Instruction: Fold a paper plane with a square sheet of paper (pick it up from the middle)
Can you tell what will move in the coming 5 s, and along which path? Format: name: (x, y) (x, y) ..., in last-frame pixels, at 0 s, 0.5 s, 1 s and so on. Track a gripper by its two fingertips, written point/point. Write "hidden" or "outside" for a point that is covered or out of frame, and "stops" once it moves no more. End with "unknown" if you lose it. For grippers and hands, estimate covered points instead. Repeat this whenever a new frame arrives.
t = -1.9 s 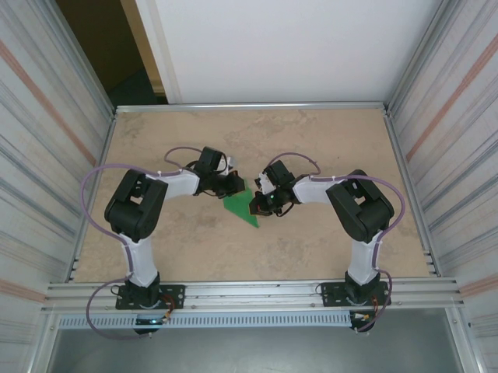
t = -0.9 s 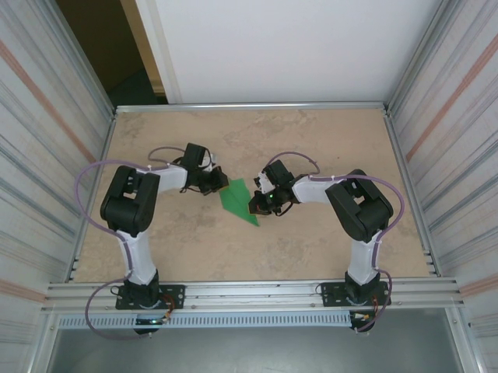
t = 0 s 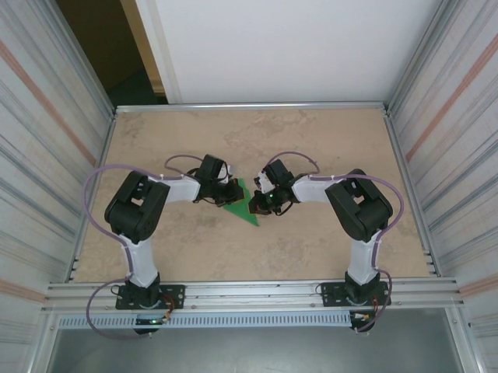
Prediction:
green folded paper plane: (237, 199) (237, 199) (237, 199) (237, 199) (237, 199) (237, 199) (237, 199) (237, 198) (237, 197) (237, 197) (243, 183)
robot's left gripper: (244, 198)/(245, 198) (244, 198)/(244, 198) (243, 199)/(244, 198) (242, 198)/(243, 198) (242, 198)/(243, 198) (237, 195)/(238, 194) (222, 179)/(223, 178) (209, 165)/(213, 162) (213, 191)/(220, 184) (217, 192)/(223, 184) (222, 175)/(227, 168)
robot's right gripper: (249, 212)/(250, 212) (246, 208)/(246, 208) (249, 215)/(249, 216) (263, 229)/(263, 229) (247, 206)/(248, 206) (249, 210)/(250, 210) (250, 211)/(250, 211) (246, 202)/(254, 203) (251, 194)/(257, 195) (247, 195)/(249, 195) (250, 175)/(251, 175)

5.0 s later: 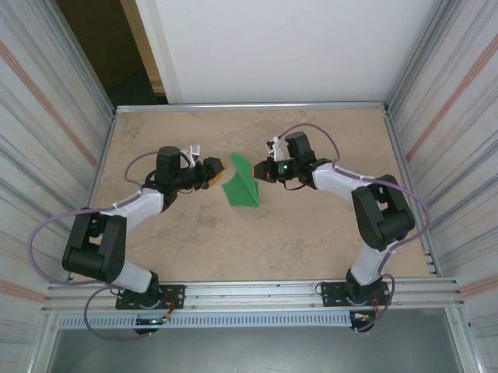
green folded paper plane: (243, 183) (243, 173) (244, 163) (244, 158) (244, 159) (239, 158) (220, 162) (216, 170) (223, 178) (228, 184) (236, 184)
robot's left gripper: (222, 174)/(227, 167) (242, 168)/(246, 163) (245, 166)/(248, 163) (247, 163)/(248, 162) (248, 163)/(248, 163) (240, 167)/(241, 167) (228, 168)/(230, 169) (223, 184)/(224, 185) (227, 188)/(231, 191) (236, 200)/(243, 203) (230, 190)/(243, 189)
robot's right gripper: (250, 174)/(251, 174) (249, 159)/(250, 159) (250, 154)/(251, 154) (252, 153)/(252, 154) (252, 154)/(254, 156) (278, 150)/(288, 155) (295, 160)/(308, 166) (302, 164)/(315, 171) (302, 164)/(315, 171) (302, 166)/(315, 174) (300, 167)/(314, 175)

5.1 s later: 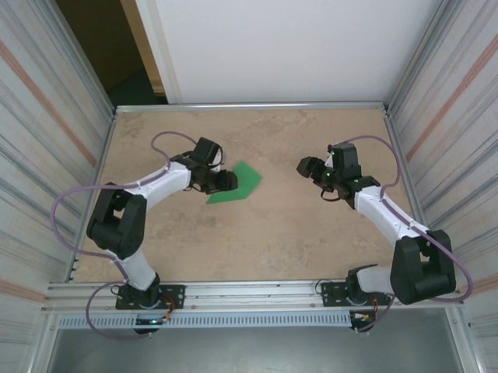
green folded paper plane: (237, 184) (234, 184) (245, 186) (255, 193) (255, 193) (256, 192) (258, 190) (261, 188) (264, 189) stops
robot's left gripper: (224, 189)/(236, 187) (221, 190)/(232, 187) (232, 195)/(240, 190) (243, 203)/(247, 200) (244, 203)/(246, 200) (244, 203)/(246, 199) (242, 203)/(246, 198) (247, 195)/(256, 194) (252, 201)/(261, 207) stops
robot's right gripper: (300, 166)/(313, 175) (292, 173)/(305, 181) (269, 185)/(281, 194) (261, 197)/(269, 206) (260, 198)/(267, 205) (259, 194)/(264, 200) (261, 195)/(261, 196) (267, 192)/(267, 193) stops

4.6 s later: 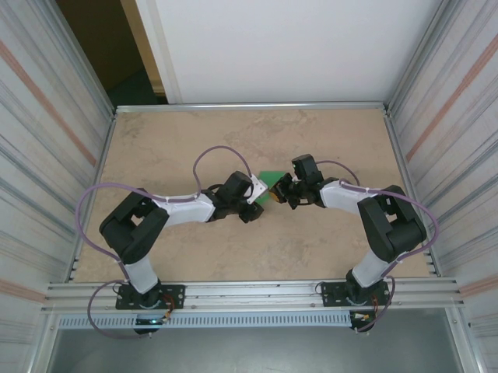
robot's left gripper: (253, 203)/(260, 210) (254, 203)/(260, 210) (255, 205)/(258, 208) (257, 208)/(258, 210) (258, 212)/(260, 213) (261, 212)/(262, 213) (259, 212)/(260, 213) (258, 211)/(259, 211) stops
robot's right gripper: (270, 193)/(271, 193) (270, 193)/(270, 193) (271, 186)/(279, 199) (286, 179)/(296, 192) (290, 187)/(301, 199) (281, 195)/(294, 203) (274, 198)/(285, 203) (269, 194)/(279, 198) stops

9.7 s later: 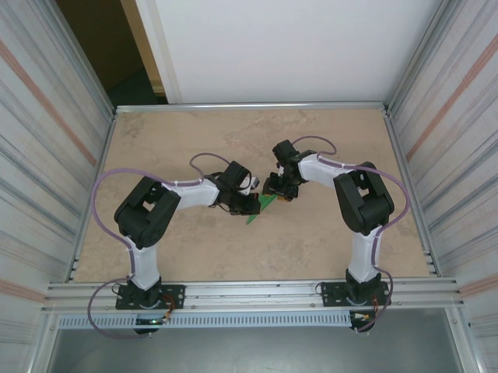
robot's left gripper: (259, 213)/(260, 213) (258, 213)/(259, 213) (259, 213)/(259, 213) (259, 213)/(260, 213) (259, 213)/(260, 213) (260, 207)/(261, 207) (258, 213)/(259, 213) (254, 218)/(254, 218) (247, 220)/(248, 220) (254, 213)/(254, 213) (254, 214)/(254, 214)
robot's right gripper: (267, 197)/(278, 200) (266, 194)/(278, 198) (270, 192)/(275, 194) (262, 196)/(263, 197) (263, 200)/(264, 200) (263, 199)/(264, 200) (262, 199)/(263, 199) (261, 199)/(262, 199) (260, 199)/(261, 199) (258, 200)/(259, 200) (267, 191)/(268, 191)

